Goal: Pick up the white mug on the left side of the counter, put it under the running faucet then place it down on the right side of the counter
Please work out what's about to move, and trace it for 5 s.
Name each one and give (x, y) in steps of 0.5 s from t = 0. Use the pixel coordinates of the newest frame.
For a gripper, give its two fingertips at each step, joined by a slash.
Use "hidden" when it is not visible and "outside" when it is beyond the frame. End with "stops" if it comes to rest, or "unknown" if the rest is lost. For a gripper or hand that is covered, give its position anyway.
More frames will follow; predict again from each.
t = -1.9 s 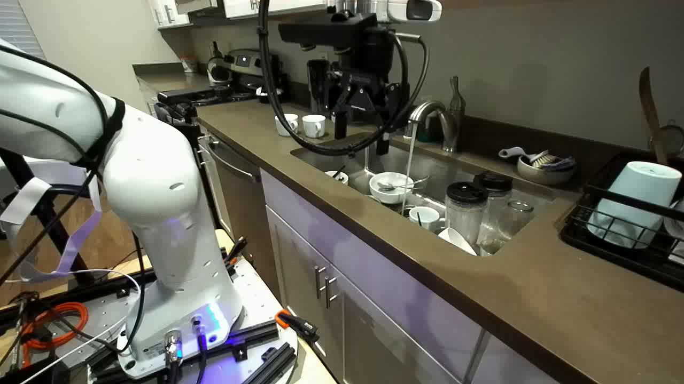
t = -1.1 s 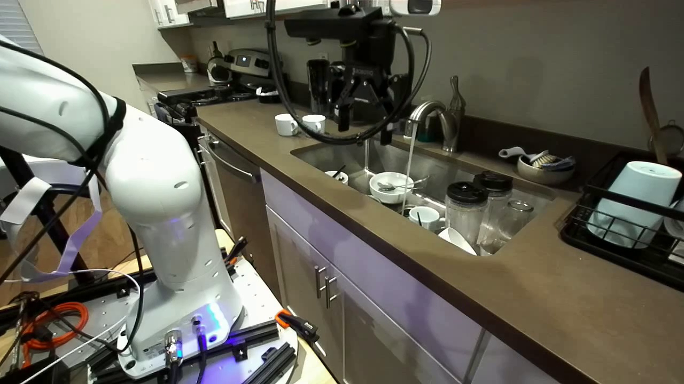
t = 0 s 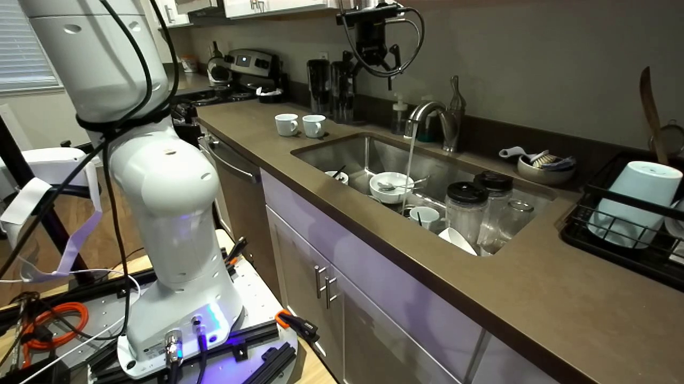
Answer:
gripper: (390, 90)/(358, 93) (365, 98)/(335, 98) (354, 103)/(325, 102) (355, 106)/(325, 104) (350, 121)/(322, 119) (346, 125)/(322, 128) (341, 127)/(320, 131) (343, 126)/(323, 130) (343, 128)/(324, 131) (338, 132)/(319, 135) (332, 134)/(313, 137)

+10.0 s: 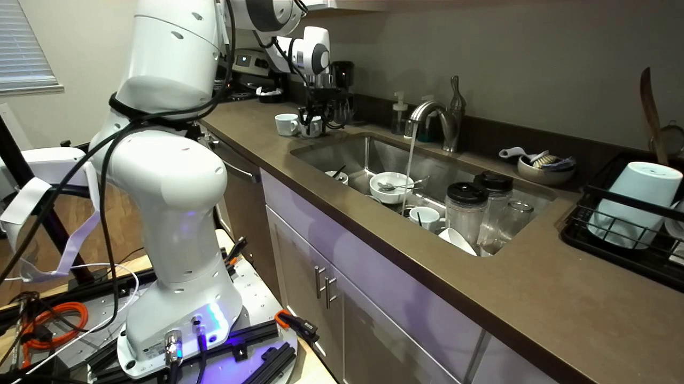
white mug: (311, 126) (310, 126) (310, 126) (306, 122) (308, 117) (318, 119) (324, 124) (333, 125) (336, 125) (336, 125) (343, 131)
gripper: (324, 132)/(309, 134) (319, 134)/(314, 135) (318, 134)/(315, 134) (315, 129)/(312, 129) (318, 125)/(314, 125) (327, 129)/(323, 129) (329, 136)/(325, 136) (340, 136)/(336, 136) (340, 136)/(335, 136) (340, 136)/(335, 136) (343, 144)/(339, 143)

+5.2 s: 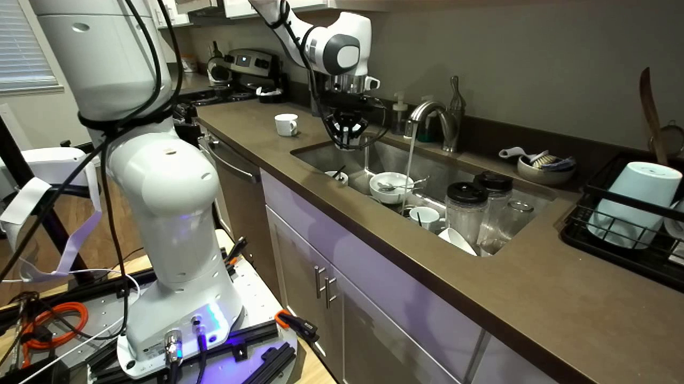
white mug: (346, 134) (352, 143) (353, 147) (360, 146) (371, 142) (383, 137) (389, 138) (390, 143) (391, 148) (395, 157) (402, 157)
gripper: (347, 149)/(343, 148) (350, 159)/(345, 157) (342, 166)/(338, 165) (353, 159)/(349, 157) (378, 146)/(374, 145) (380, 148)/(376, 147) (380, 148)/(376, 147) (379, 152)/(375, 150) (381, 160)/(377, 158) (384, 171)/(380, 169) (392, 172)/(388, 170)

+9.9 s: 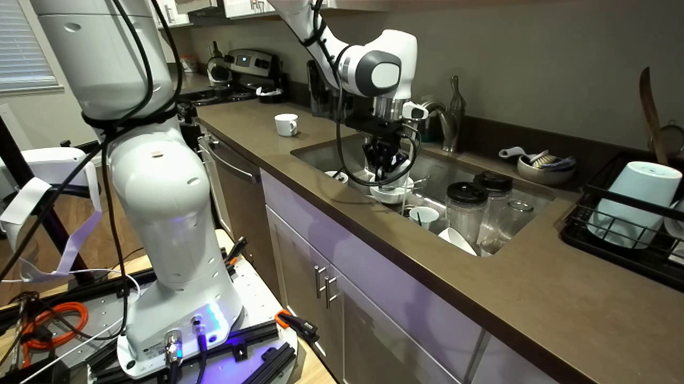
white mug: (392, 171) (392, 171) (392, 171) (392, 171) (393, 171) (396, 176) (408, 174) (422, 170) (441, 172) (457, 182) (474, 192)
gripper: (383, 183)/(379, 181) (383, 183)/(379, 181) (383, 183)/(379, 181) (383, 183)/(379, 181) (383, 183)/(379, 181) (385, 189)/(381, 187) (394, 186)/(390, 184) (404, 180)/(400, 177) (428, 181)/(424, 178) (451, 185)/(447, 181) (451, 201)/(448, 197)

